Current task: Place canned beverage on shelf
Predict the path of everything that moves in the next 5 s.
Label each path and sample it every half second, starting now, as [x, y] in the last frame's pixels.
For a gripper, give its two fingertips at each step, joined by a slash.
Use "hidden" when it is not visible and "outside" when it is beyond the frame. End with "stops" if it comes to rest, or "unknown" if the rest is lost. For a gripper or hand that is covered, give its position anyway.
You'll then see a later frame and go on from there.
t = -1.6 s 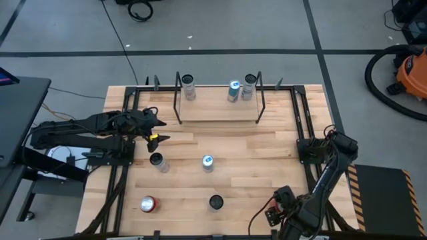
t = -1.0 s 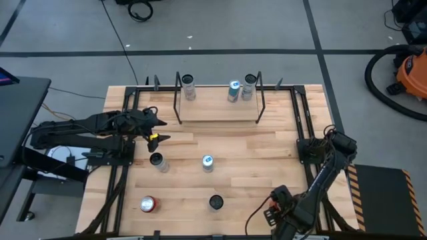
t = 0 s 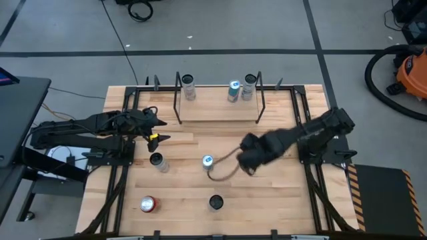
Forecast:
red soda can: [248, 158] [231, 132] [214, 106] [215, 101] [220, 102] [220, 104] [219, 105] [216, 102] stops
robot's right gripper: [251, 159]/[260, 149] [236, 131]/[242, 119] [216, 108]/[219, 95] [219, 100]/[220, 87] [226, 104]/[225, 92] [226, 106]/[224, 94] [224, 109]/[221, 95] [219, 99]/[217, 85] [220, 108]/[218, 94] [220, 112]/[218, 105] [218, 107]/[217, 103]

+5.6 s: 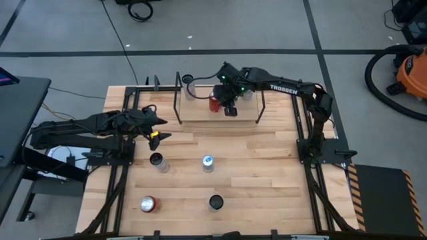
red soda can: [215, 102] [215, 102] [215, 100] [215, 95] stops
robot's right gripper: [218, 106]/[218, 102] [218, 114]/[218, 111] [218, 105]/[218, 101] [219, 98]/[219, 94] [222, 95]/[222, 91] [222, 87]/[223, 83] [220, 80]/[221, 76] [228, 79]/[229, 76] [235, 83]/[236, 79] stops

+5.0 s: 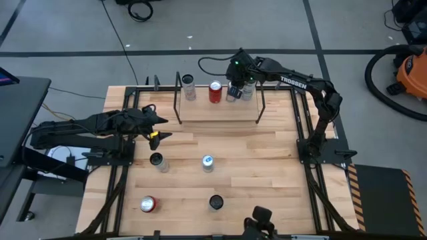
robot's right gripper: [232, 83]/[233, 79] [235, 82]/[236, 78] [236, 97]/[237, 94] [221, 89]/[222, 85] [217, 81]/[218, 77] [217, 86]/[218, 82] [216, 88]/[218, 85] [214, 90]/[215, 87] [213, 89]/[214, 86] [219, 89]/[220, 86] [221, 94]/[223, 91]

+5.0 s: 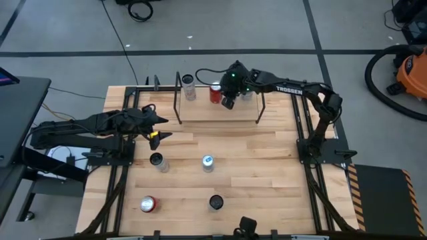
robot's right gripper: [221, 94]/[223, 91] [219, 93]/[221, 90] [219, 93]/[220, 90] [219, 91]/[220, 88] [222, 93]/[223, 89] [221, 93]/[222, 90] [217, 102]/[218, 98] [209, 98]/[210, 94] [204, 105]/[205, 101] [203, 128]/[202, 119] [205, 152]/[201, 135]

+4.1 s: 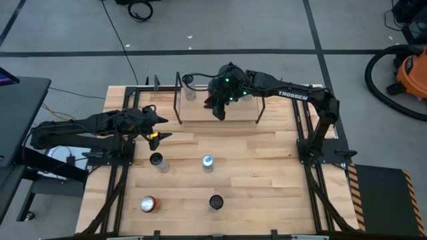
robot's right gripper: [204, 109]/[204, 104] [203, 133]/[202, 121] [205, 154]/[200, 137] [197, 159]/[193, 142] [206, 186]/[200, 167] [219, 193]/[218, 174] [222, 198]/[226, 179] [219, 208]/[223, 190] [217, 211]/[220, 192] [217, 213]/[219, 194] [217, 216]/[219, 197]

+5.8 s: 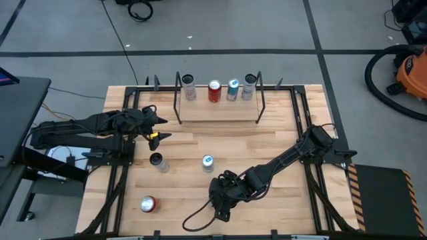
robot's right gripper: [213, 205]/[216, 192] [220, 185]/[226, 173] [227, 141]/[237, 133] [221, 140]/[230, 132] [224, 146]/[233, 139] [221, 152]/[232, 144] [221, 153]/[231, 145] [221, 152]/[231, 144] [219, 152]/[229, 142] [219, 144]/[230, 135] [226, 144]/[227, 129]

